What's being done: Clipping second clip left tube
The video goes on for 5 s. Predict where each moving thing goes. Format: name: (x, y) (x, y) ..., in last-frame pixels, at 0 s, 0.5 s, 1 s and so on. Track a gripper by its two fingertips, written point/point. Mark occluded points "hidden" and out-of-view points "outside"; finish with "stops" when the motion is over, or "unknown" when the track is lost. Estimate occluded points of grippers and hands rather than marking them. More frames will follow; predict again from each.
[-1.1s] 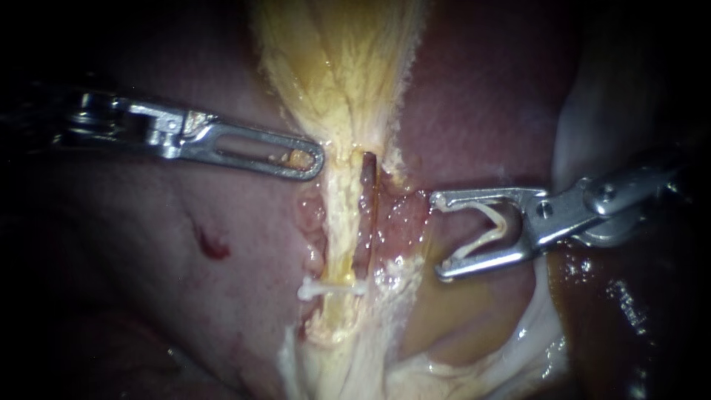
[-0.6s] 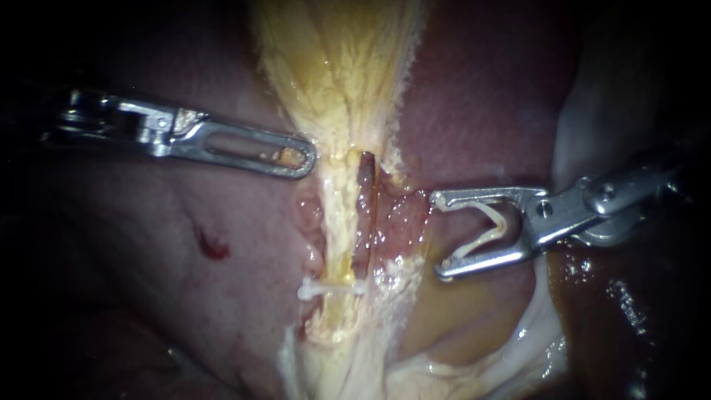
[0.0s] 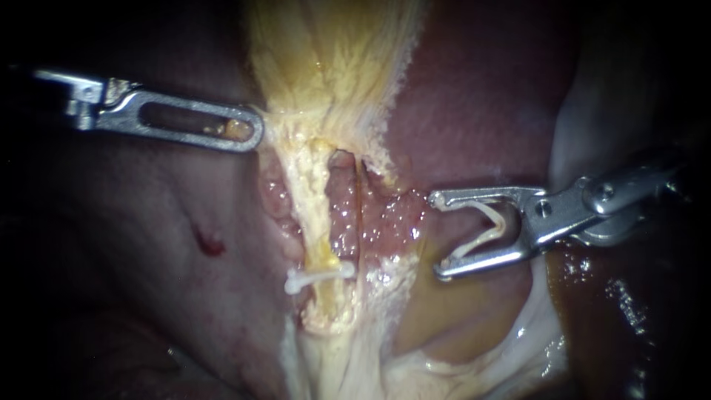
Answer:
white V-shaped surgical clip: (473, 233) (441, 242) (409, 250) (385, 253) (372, 256) (350, 263) (334, 277) (321, 293) (310, 311) (309, 322) (311, 322)
white locked surgical clip: (319, 277) (319, 277) (319, 277) (319, 277) (319, 277) (319, 278) (315, 283) (310, 289) (305, 302) (303, 315) (309, 318)
pale yellow cystic duct: (315, 224) (315, 225) (316, 226) (316, 226) (317, 226) (317, 226) (314, 231) (311, 236) (307, 244) (305, 252) (310, 253)
right gripper: (430, 199)/(435, 272) (399, 211)/(403, 282) (369, 221)/(371, 288) (348, 228)/(350, 289) (337, 232)/(343, 291) (319, 237)/(321, 299) (300, 252)/(306, 313) (281, 270)/(292, 328) (266, 288)/(282, 348) (264, 300)/(281, 360) (270, 309)/(280, 344)

